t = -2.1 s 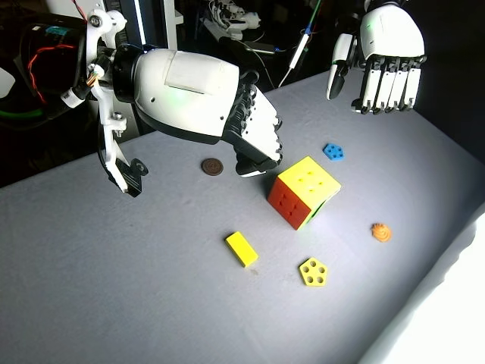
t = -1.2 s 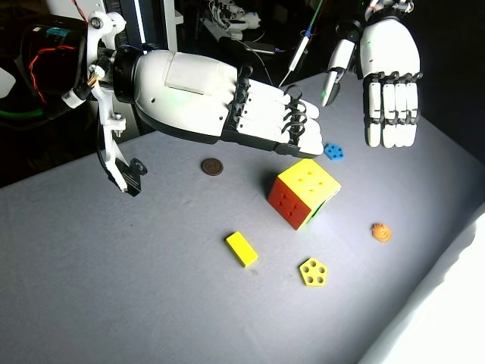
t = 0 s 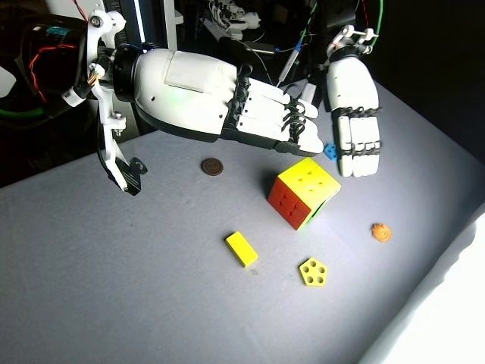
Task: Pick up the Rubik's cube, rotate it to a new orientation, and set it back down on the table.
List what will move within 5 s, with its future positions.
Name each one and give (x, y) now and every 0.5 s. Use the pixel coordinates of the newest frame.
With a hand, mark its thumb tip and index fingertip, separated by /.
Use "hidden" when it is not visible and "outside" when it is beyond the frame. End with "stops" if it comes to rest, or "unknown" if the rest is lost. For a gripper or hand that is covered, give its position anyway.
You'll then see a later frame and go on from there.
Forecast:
Rubik's cube: (303, 193) (303, 193) (303, 193) (303, 193) (303, 193) (303, 192) (302, 192) (302, 192) (301, 192) (296, 188) (306, 175)
left robot hand: (247, 112)/(317, 114) (247, 111)/(317, 113) (247, 111)/(317, 114) (246, 112)/(316, 113) (245, 113)/(314, 115) (244, 114)/(313, 116) (242, 116)/(312, 118) (240, 118)/(310, 121) (238, 119)/(306, 123) (233, 118)/(303, 122) (222, 128)/(285, 139)
right robot hand: (298, 121)/(346, 175) (294, 134)/(333, 186) (293, 149)/(332, 198) (293, 162)/(333, 208) (291, 167)/(330, 214) (293, 166)/(333, 217) (296, 166)/(337, 219) (296, 165)/(337, 220) (295, 165)/(328, 214) (293, 162)/(319, 211) (297, 144)/(334, 197)

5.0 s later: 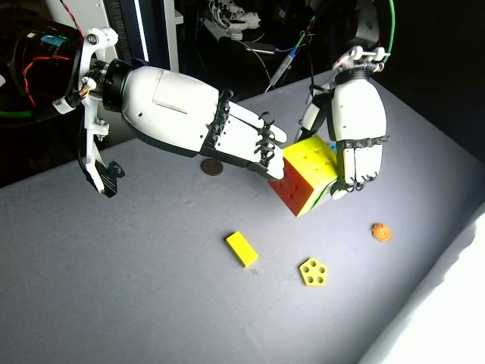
Rubik's cube: (306, 175) (301, 166) (308, 166) (315, 165) (321, 164) (324, 164) (323, 163) (323, 163) (324, 163) stops
left robot hand: (222, 128)/(285, 139) (224, 127)/(286, 135) (229, 130)/(288, 138) (234, 133)/(290, 140) (238, 135)/(291, 143) (242, 138)/(292, 145) (240, 141)/(287, 148) (238, 137)/(284, 143) (245, 129)/(297, 133) (250, 142)/(302, 150) (248, 144)/(297, 151)
right robot hand: (297, 144)/(334, 197) (293, 133)/(328, 188) (297, 134)/(336, 188) (302, 135)/(344, 187) (306, 136)/(351, 186) (307, 136)/(353, 186) (307, 136)/(354, 186) (306, 135)/(354, 186) stops

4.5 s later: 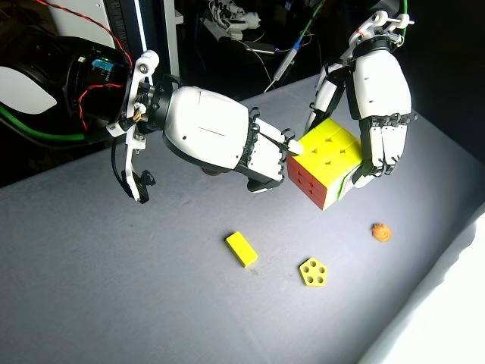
Rubik's cube: (326, 163) (327, 163) (328, 164) (333, 165) (336, 165) (339, 163) (341, 163) (343, 163) (340, 163) (334, 164) (323, 168)
left robot hand: (250, 142)/(302, 150) (248, 144)/(297, 151) (247, 146)/(293, 151) (252, 149)/(296, 155) (258, 152)/(299, 157) (264, 155)/(302, 161) (268, 157)/(306, 162) (271, 159)/(309, 163) (262, 150)/(305, 156) (245, 134)/(295, 144) (236, 123)/(292, 136)
right robot hand: (308, 136)/(356, 185) (309, 137)/(357, 185) (310, 138)/(359, 185) (313, 140)/(364, 185) (314, 140)/(367, 185) (317, 140)/(371, 185) (318, 140)/(374, 185) (319, 140)/(376, 184) (317, 140)/(372, 185) (311, 140)/(365, 187) (304, 141)/(353, 190)

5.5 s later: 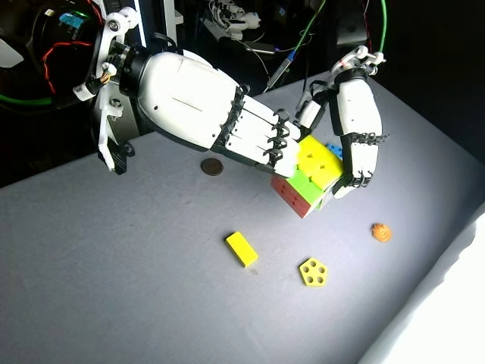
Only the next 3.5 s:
Rubik's cube: (308, 175) (304, 178) (302, 181) (300, 182) (298, 183) (295, 186) (288, 184) (286, 184)
left robot hand: (239, 121)/(299, 135) (239, 123)/(295, 139) (239, 124)/(295, 139) (238, 124)/(293, 140) stops
right robot hand: (296, 142)/(336, 196) (291, 148)/(333, 196) (289, 151)/(330, 196) (288, 152)/(329, 196) (286, 153)/(328, 197) (286, 152)/(339, 202) (285, 149)/(352, 199) (291, 138)/(372, 190)

